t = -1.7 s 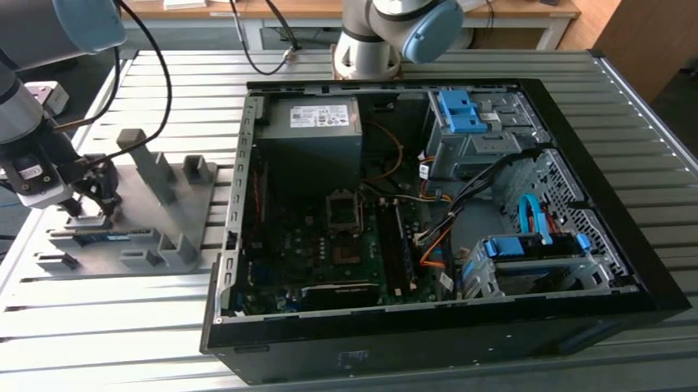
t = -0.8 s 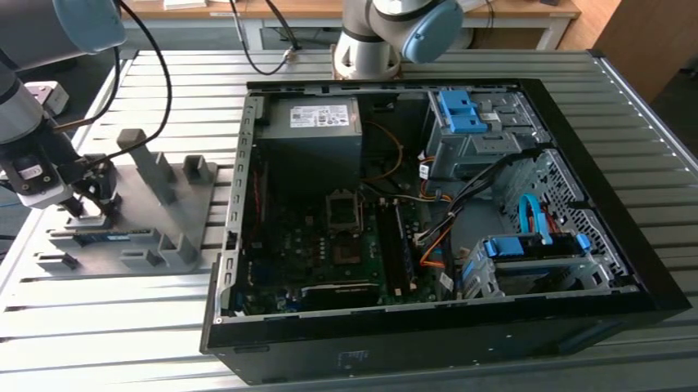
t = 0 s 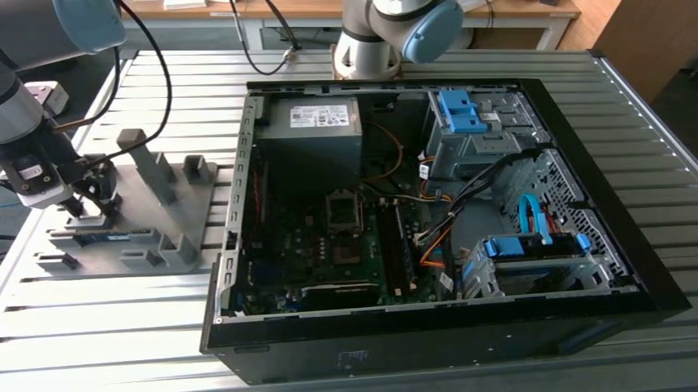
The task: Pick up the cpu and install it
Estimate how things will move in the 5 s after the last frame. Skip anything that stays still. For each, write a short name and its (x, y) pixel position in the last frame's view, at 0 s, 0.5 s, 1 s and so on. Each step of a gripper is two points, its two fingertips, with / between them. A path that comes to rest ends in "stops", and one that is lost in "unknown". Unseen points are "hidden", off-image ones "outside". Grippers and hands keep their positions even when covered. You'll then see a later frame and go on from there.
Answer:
square silver CPU chip: (89, 206) (87, 204) (84, 200) (80, 197) (76, 193) (71, 187) (66, 183) (62, 178) (59, 175) (56, 171) (53, 168)
gripper: (113, 215)/(88, 217) (111, 213)/(86, 215) (107, 208)/(81, 211) (103, 205)/(77, 207) (99, 200)/(73, 203) (94, 195)/(67, 197) (91, 191)/(63, 193) (88, 187)/(59, 189) (84, 184)/(56, 186) (81, 179)/(52, 182) (78, 176)/(49, 179)

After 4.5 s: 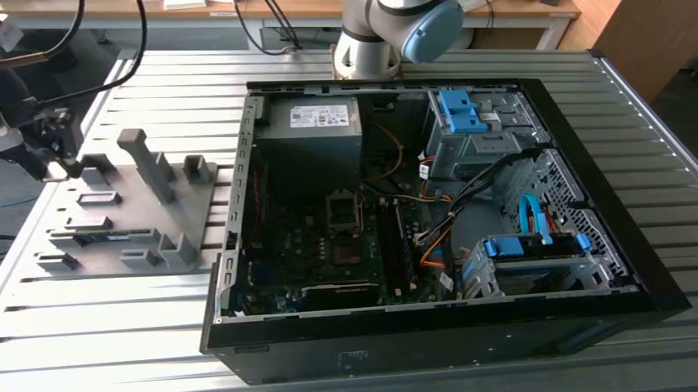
square silver CPU chip: (56, 171) (53, 168) (50, 165) (47, 162) (43, 159) (40, 155) (37, 151) (33, 147) (28, 143) (23, 137) (19, 132)
gripper: (81, 179)/(52, 182) (78, 176)/(49, 179) (75, 173)/(46, 175) (72, 170)/(43, 173) (69, 167)/(39, 169) (66, 164)/(36, 166) (63, 160)/(32, 162) (59, 156)/(28, 158) (56, 152)/(24, 155) (52, 149)/(20, 151) (47, 143)/(14, 145)

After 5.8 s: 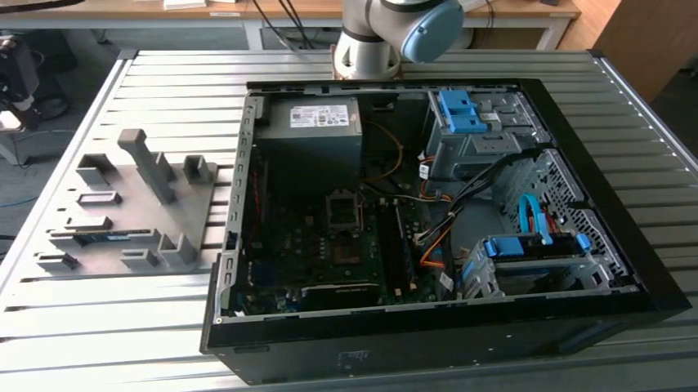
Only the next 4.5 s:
square silver CPU chip: (9, 121) hidden hidden hidden hidden hidden hidden hidden hidden (1, 78)
gripper: (37, 132)/(3, 134) (31, 125)/outside (25, 119)/outside (20, 113)/outside (14, 107)/outside (7, 99)/outside (0, 92)/outside (0, 92)/outside (10, 92)/outside (32, 91)/outside

